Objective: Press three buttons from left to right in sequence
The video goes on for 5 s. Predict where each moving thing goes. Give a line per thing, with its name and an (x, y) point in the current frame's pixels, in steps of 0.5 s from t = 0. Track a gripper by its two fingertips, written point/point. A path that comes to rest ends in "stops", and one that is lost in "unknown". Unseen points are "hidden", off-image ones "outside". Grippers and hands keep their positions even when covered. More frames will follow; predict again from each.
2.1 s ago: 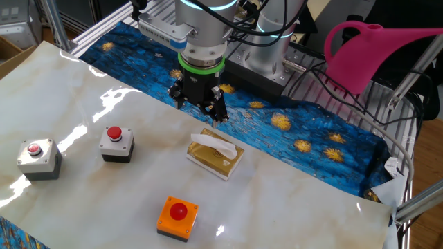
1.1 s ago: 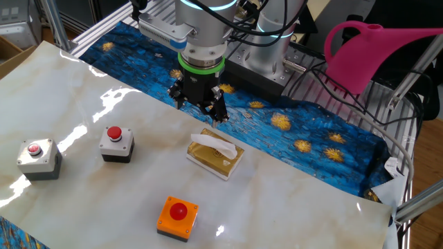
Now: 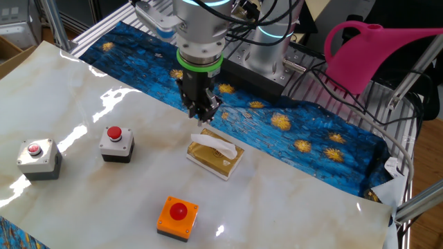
gripper: (204, 126)/(192, 115) (198, 121)/(198, 121) (199, 121)/(199, 121) (200, 120)/(200, 120) (199, 121)/(199, 121) (199, 121)/(199, 121) (199, 121)/(199, 121) (200, 123)/(198, 122) (201, 130)/(195, 120) (202, 141)/(196, 130) (199, 154)/(193, 142)

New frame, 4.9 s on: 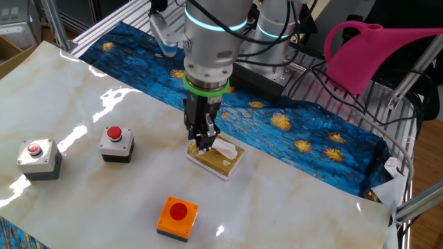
gripper: (199, 155)/(193, 143) (193, 164)/(187, 151) (192, 177)/(187, 164) (194, 181)/(191, 174) (186, 194)/(183, 187) (180, 204)/(178, 196) (179, 202)/(178, 198) stops

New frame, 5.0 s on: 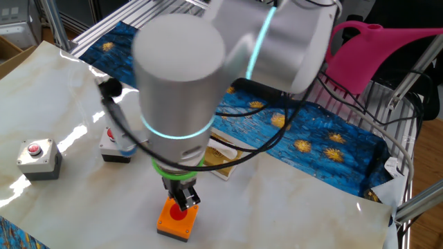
gripper: (179, 199)/(179, 199) (179, 201)/(179, 201) (182, 203)/(182, 203) (183, 206)/(183, 206) (180, 211)/(180, 211) (177, 215)/(177, 215) (177, 215)/(177, 215) (176, 202)/(176, 202) (173, 195)/(173, 195) (164, 182)/(164, 182) (159, 180)/(159, 180)

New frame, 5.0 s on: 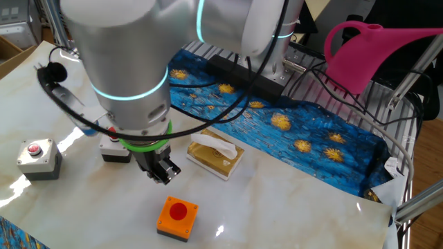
gripper: (159, 180)/(159, 180) (160, 179)/(160, 179) (160, 179)/(160, 179) (159, 180)/(159, 180) (159, 179)/(159, 179) (159, 180)/(159, 180) (159, 179)/(159, 179) (159, 179)/(159, 179) (153, 173)/(150, 164) (140, 164)/(129, 144) (131, 154)/(117, 136)

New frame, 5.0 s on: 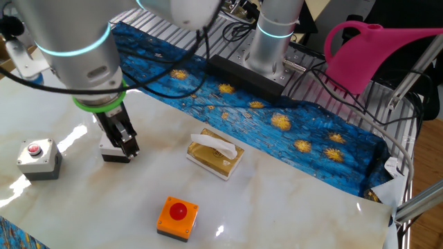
gripper: (132, 155)/(119, 138) (127, 155)/(112, 139) (124, 150)/(118, 144) (120, 148)/(120, 148) (120, 147)/(120, 147) (120, 147)/(120, 147) (120, 147)/(120, 147) (112, 137)/(112, 137) (111, 123)/(111, 123) (106, 121)/(106, 121) (107, 124)/(107, 124)

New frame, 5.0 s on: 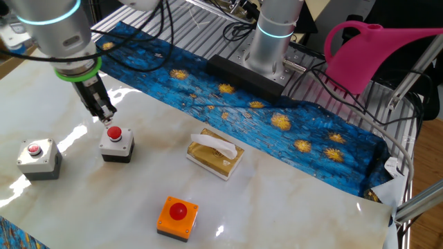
gripper: (109, 124)/(109, 124) (110, 127)/(110, 127) (113, 131)/(113, 131) (111, 132)/(111, 132) (107, 113)/(107, 113) (107, 114)/(107, 114) (107, 114)/(107, 114) (107, 114)/(107, 114) (105, 115)/(105, 115) (90, 119)/(90, 119) (66, 125)/(66, 125)

